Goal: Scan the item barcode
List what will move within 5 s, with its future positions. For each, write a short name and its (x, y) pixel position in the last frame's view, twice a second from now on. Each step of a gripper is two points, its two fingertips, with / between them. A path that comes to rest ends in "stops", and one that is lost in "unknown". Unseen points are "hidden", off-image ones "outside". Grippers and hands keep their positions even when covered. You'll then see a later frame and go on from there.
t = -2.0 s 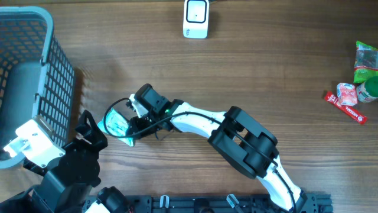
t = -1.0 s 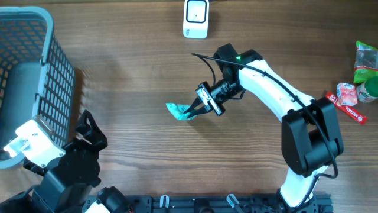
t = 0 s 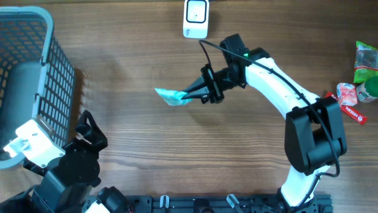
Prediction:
teal wipes packet: (174, 96) (193, 100) (191, 63) (195, 40) (200, 17) (202, 28) (265, 65) (299, 100) (300, 101) (301, 107) (307, 103)
robot's right gripper: (182, 95)/(182, 96) (195, 94)/(195, 94) (197, 71)/(198, 72) (203, 38)/(204, 39) (195, 28)/(195, 29) (199, 40)/(199, 41) (277, 54)/(277, 54) (335, 79)/(338, 84) (282, 68)/(307, 79) (283, 94)/(300, 97) (297, 96)/(297, 97)

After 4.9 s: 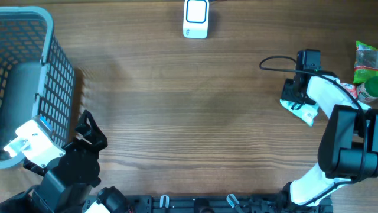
teal wipes packet: (300, 108) (333, 82) (339, 81) (337, 82) (334, 82) stops
robot's right gripper: (295, 97)/(296, 97) (337, 64)/(338, 64) (346, 63)/(347, 63) (329, 54)/(356, 68) (339, 25)/(377, 38) (326, 125)/(372, 131) (303, 128)/(353, 114) (278, 107)/(314, 98) (277, 107)/(305, 109) stops

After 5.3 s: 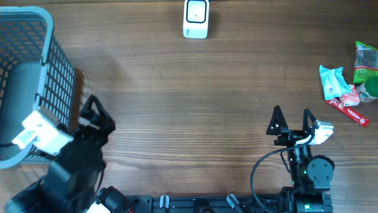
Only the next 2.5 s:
robot's left gripper: (64, 122)/(94, 98) (74, 111)/(92, 92) (82, 117)/(109, 106) (94, 116)/(123, 110) (97, 114)/(128, 112) (99, 113)/(130, 113)

